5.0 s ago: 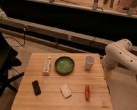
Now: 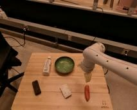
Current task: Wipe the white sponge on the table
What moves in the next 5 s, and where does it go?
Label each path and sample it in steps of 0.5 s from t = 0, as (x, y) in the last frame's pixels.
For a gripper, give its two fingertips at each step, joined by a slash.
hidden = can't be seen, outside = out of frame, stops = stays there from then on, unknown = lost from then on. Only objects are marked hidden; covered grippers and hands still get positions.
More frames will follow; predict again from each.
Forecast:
robot's right gripper: (85, 81)/(77, 67) (83, 82)/(75, 68) (78, 83)/(71, 69) (74, 84)/(67, 70) (73, 86)/(66, 72) (72, 87)/(65, 74) (71, 88)/(63, 75) (71, 89)/(63, 76) (71, 90)/(64, 77) stops

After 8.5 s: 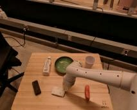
white sponge: (58, 92) (58, 91) (58, 91) (60, 88) (67, 85) (70, 89) (63, 90) (62, 89) (62, 86) (64, 86) (61, 90)
robot's right gripper: (65, 89)/(65, 88) (65, 89)/(65, 88) (65, 88)/(64, 87) (67, 84)/(67, 83) (74, 83)/(74, 82) (77, 88)/(76, 87) (69, 88)/(69, 88) (64, 84)/(63, 83) (67, 81)/(67, 80) (71, 85)/(71, 85) (67, 89)/(66, 88)

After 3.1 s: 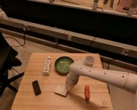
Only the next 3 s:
white sponge: (61, 91) (62, 88) (62, 85) (64, 86) (60, 90) (57, 89) (58, 86)
robot's right gripper: (67, 88)/(66, 87) (64, 82)/(63, 82) (68, 81)/(68, 81) (71, 87)/(71, 86) (65, 89)/(65, 88) (63, 83)/(62, 83) (66, 82)/(65, 81)

